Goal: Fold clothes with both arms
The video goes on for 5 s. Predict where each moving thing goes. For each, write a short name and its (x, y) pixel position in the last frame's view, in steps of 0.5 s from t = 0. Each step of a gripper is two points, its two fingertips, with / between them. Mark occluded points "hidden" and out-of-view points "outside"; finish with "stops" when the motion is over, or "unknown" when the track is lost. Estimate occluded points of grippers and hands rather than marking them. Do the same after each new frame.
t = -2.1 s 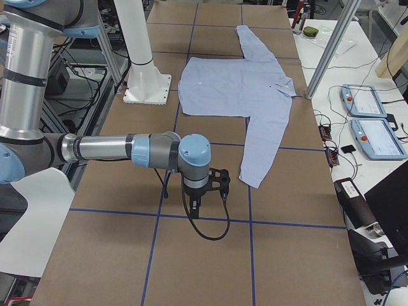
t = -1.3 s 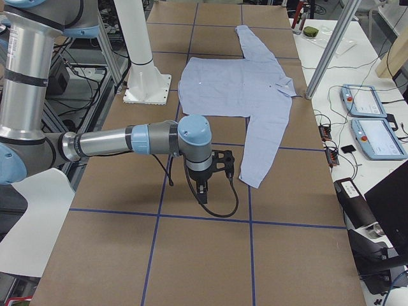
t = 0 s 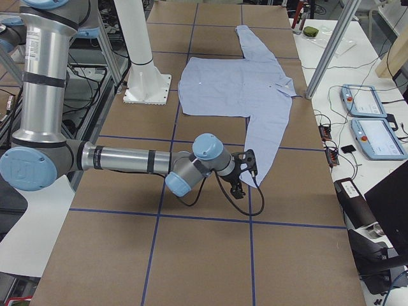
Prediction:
robot's right gripper: (240, 175)/(243, 196) (245, 160)/(245, 177) (244, 159)/(243, 175) (248, 159)/(247, 175) (247, 164)/(246, 180) (247, 169)/(245, 184) (247, 171)/(246, 183) (247, 172)/(246, 184) (247, 175)/(247, 181) (249, 169)/(249, 169) (263, 140)/(263, 140)

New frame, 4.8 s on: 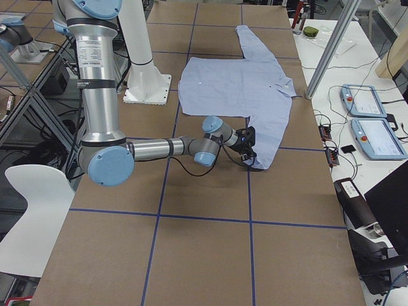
light blue long-sleeved shirt: (242, 92) (241, 89) (240, 87) (239, 85) stops
robot's left gripper: outside outside outside outside outside outside outside outside outside (244, 0)/(237, 5) (243, 7)/(239, 13)
robot's right gripper: (255, 156)/(255, 156) (271, 115)/(271, 115) (273, 82)/(273, 82) (265, 66)/(265, 66) (255, 62)/(255, 62) (252, 58)/(252, 58) (251, 51)/(250, 52) (253, 40)/(249, 49) (265, 53)/(261, 62) (264, 72)/(265, 83) (257, 92)/(261, 106)

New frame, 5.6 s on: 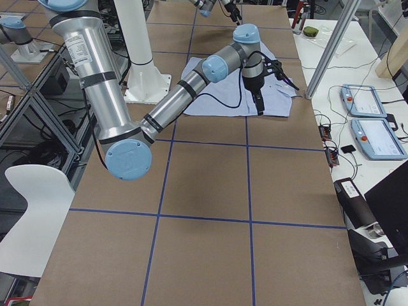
robot's left gripper: (241, 21)/(239, 26) (240, 25)/(239, 28) (239, 26)/(239, 29) (239, 27)/(239, 30) (239, 28)/(239, 30) (239, 29)/(239, 29) (242, 29)/(242, 29) (250, 34)/(250, 34) (254, 52)/(254, 52) (251, 66)/(251, 66) (245, 76)/(245, 76)

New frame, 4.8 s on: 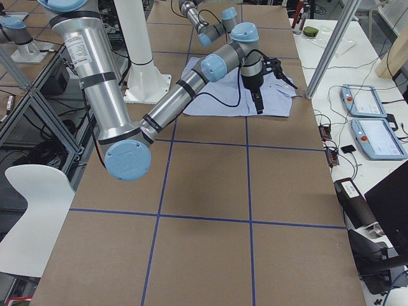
robot's left gripper: (248, 73)/(248, 73) (241, 80)/(241, 81) (237, 79)/(233, 82) (225, 56)/(220, 60) (213, 40)/(208, 43) (204, 45)/(202, 48) (198, 56)/(197, 59) (199, 53)/(197, 56) (200, 53)/(196, 59) (199, 55)/(196, 61) (197, 57)/(195, 61)
robot's right gripper: (255, 99)/(260, 113) (255, 99)/(260, 113) (255, 96)/(259, 110) (237, 82)/(236, 95) (207, 80)/(202, 93) (199, 85)/(194, 98) stops

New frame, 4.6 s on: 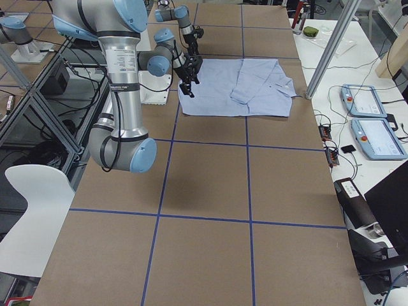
robot's left gripper: (198, 56)/(195, 61) (197, 57)/(195, 61) (197, 57)/(195, 61) (195, 58)/(193, 62) (194, 59)/(192, 62) (193, 59)/(193, 59) (191, 54)/(191, 54) stops
robot's right gripper: (198, 85)/(194, 97) (198, 85)/(194, 97) (198, 85)/(194, 97) (198, 85)/(194, 97) (198, 85)/(194, 97) (198, 85)/(193, 97) (193, 85)/(189, 98) (188, 91)/(184, 102) (188, 102)/(186, 110) (187, 108)/(185, 115) (186, 111)/(184, 117)

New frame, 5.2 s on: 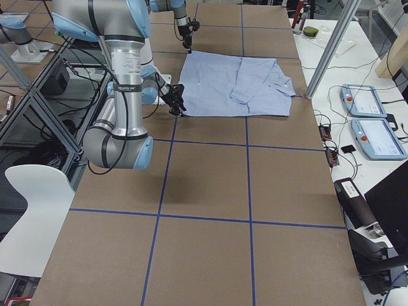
light blue long-sleeved shirt: (233, 86) (233, 86) (233, 86) (233, 86) (233, 85) (231, 83) (221, 78) (224, 80) (230, 84) (232, 86) (233, 87)
robot's left gripper: (191, 54)/(191, 54) (191, 54)/(191, 54) (191, 54)/(191, 54) (191, 54)/(191, 54) (191, 54)/(191, 54) (187, 48)/(187, 48) (181, 27)/(181, 27) (196, 26)/(196, 26) (219, 33)/(219, 33) (233, 38)/(233, 39) (237, 46)/(237, 46)
robot's right gripper: (186, 111)/(184, 117) (185, 112)/(184, 117) (185, 112)/(184, 117) (185, 112)/(184, 115) (187, 111)/(187, 111) (185, 92)/(185, 93) (179, 74)/(179, 74) (188, 72)/(188, 72) (213, 76)/(213, 76) (235, 87)/(235, 87) (247, 94)/(247, 94)

